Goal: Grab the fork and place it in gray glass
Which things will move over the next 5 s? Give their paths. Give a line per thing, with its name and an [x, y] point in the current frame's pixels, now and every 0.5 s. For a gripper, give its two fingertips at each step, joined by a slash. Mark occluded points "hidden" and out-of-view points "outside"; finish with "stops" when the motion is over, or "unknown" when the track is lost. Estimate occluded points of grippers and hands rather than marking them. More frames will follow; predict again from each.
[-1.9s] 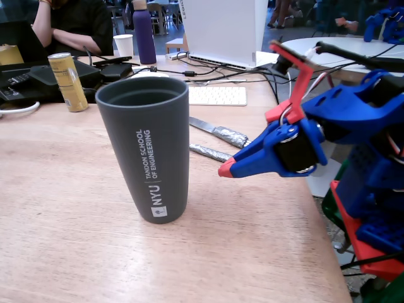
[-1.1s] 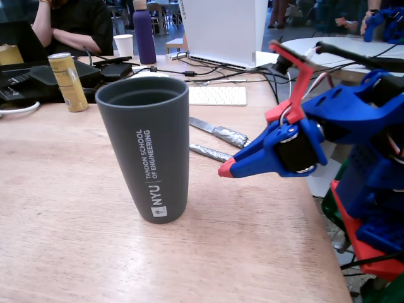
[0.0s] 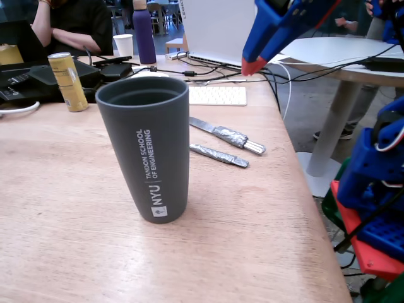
fork with tape-wrapped handle: [201, 150] [201, 150] [201, 150] [201, 150] [201, 150] [200, 150] [199, 150] [199, 147] [199, 147] [199, 147] [201, 141]
gripper: [238, 72]/[238, 72] [231, 74]/[231, 74] [214, 111]/[214, 111] [197, 110]/[197, 110] [200, 125]/[204, 122] [204, 133]/[227, 112] [192, 147]/[213, 123] [201, 140]/[223, 119] [208, 143]/[230, 123] [210, 147]/[231, 126] [208, 153]/[210, 151]

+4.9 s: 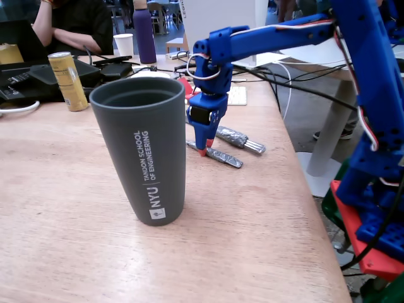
fork with tape-wrapped handle: [199, 148] [207, 113] [215, 78] [223, 44] [149, 16] [96, 9] [81, 31] [90, 57] [128, 102] [150, 129] [150, 129]
gripper: [208, 154]/[211, 151] [207, 150]/[210, 147] [201, 90]/[204, 87] [224, 50]/[227, 48] outside outside [91, 61]/[94, 55] [99, 81]/[109, 62] [102, 48]/[120, 17] outside [211, 134]/[214, 110]

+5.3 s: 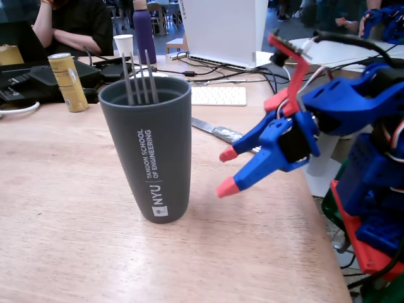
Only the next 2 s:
gripper: [220, 159]/[227, 135] [220, 161]/[220, 161] stops

